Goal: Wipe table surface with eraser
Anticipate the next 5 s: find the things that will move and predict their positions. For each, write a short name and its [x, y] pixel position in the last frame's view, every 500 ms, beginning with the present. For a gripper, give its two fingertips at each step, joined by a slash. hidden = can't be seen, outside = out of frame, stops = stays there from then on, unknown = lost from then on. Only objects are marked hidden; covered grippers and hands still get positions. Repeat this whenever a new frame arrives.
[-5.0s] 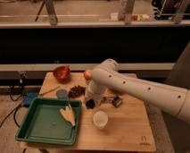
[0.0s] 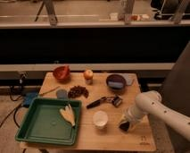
black eraser: [126, 124] [126, 124] [127, 124] [127, 124] [128, 125] [128, 125] [129, 125] [131, 126] [133, 128] [134, 132] [132, 138]
robot's right gripper: [122, 127]/[121, 126] [123, 126]/[122, 126] [124, 127]/[123, 126] [125, 127]/[124, 126] [125, 126]/[124, 126] [125, 126]/[124, 125] [125, 126]/[124, 125] [127, 130]/[126, 129] [130, 131]/[128, 130] [137, 138]/[136, 137] [132, 146]/[131, 145]

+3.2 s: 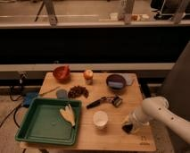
black eraser: [129, 125] [132, 127] [134, 128] [133, 134] [129, 139] [122, 137] [118, 130] [115, 125] [117, 123] [119, 123] [133, 125]
robot's right gripper: [125, 128]/[124, 127] [128, 130]/[127, 129] [134, 135]/[132, 134] [137, 142]/[136, 141] [130, 148]/[129, 147] [120, 147]/[119, 146] [114, 138]/[113, 137] [115, 133]/[114, 132] [117, 130]/[116, 130] [117, 130]/[116, 130] [133, 131]/[132, 130]

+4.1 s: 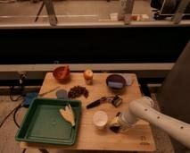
black eraser: [117, 123] [120, 123] [137, 125] [134, 131] [132, 137] [124, 140] [114, 133] [113, 123] [119, 120] [124, 118] [134, 126]
robot's right gripper: [117, 130]/[116, 130] [119, 130]/[118, 129] [136, 132]/[135, 131] [142, 140]/[140, 139] [139, 146]/[138, 145] [124, 150]/[123, 149] [115, 141]/[113, 141] [113, 130]/[112, 129] [121, 124]/[120, 124] [123, 124]/[122, 124] [130, 128]/[128, 127]

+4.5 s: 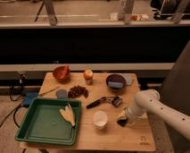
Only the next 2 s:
black eraser: [124, 118] [134, 126] [141, 134] [135, 142] [123, 143]
robot's right gripper: [123, 124]/[122, 124] [130, 128]/[128, 127] [142, 142]/[141, 141] [136, 151]/[135, 151] outside/[124, 151]

